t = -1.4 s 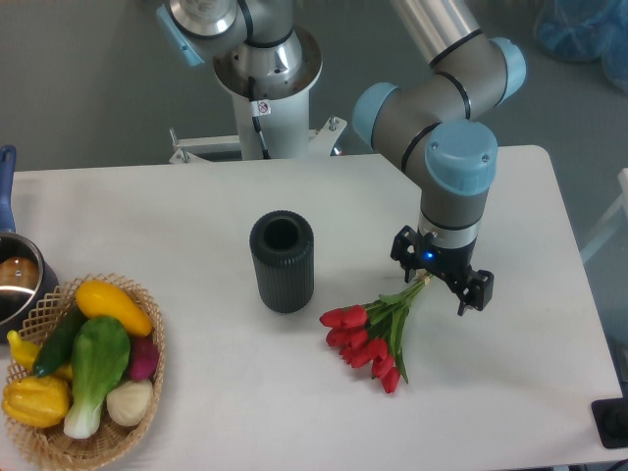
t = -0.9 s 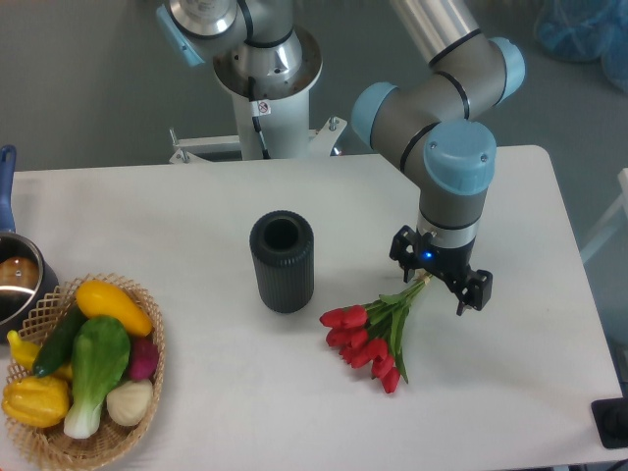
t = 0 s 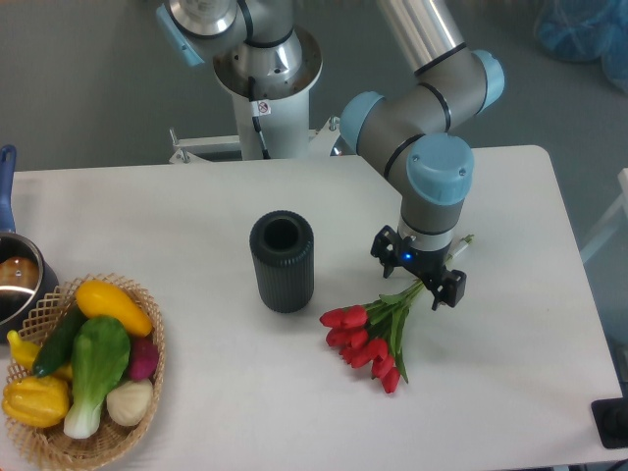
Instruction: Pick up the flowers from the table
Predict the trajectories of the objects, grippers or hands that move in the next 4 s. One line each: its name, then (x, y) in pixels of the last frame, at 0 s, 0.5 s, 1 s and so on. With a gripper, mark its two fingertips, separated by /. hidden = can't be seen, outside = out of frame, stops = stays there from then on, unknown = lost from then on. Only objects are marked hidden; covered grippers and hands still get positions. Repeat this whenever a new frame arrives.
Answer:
bunch of red tulips: (384, 322) (384, 322) (384, 322) (382, 320) (380, 318) (389, 318) (403, 320) (424, 322) (442, 322)
gripper: (434, 304)/(389, 275) (420, 303)/(378, 273) (405, 317)/(365, 285) (396, 327)/(357, 295) (382, 319)/(369, 308) (386, 317)/(374, 307) (407, 321)/(393, 310) (430, 323)/(414, 313) (452, 320)/(435, 310)

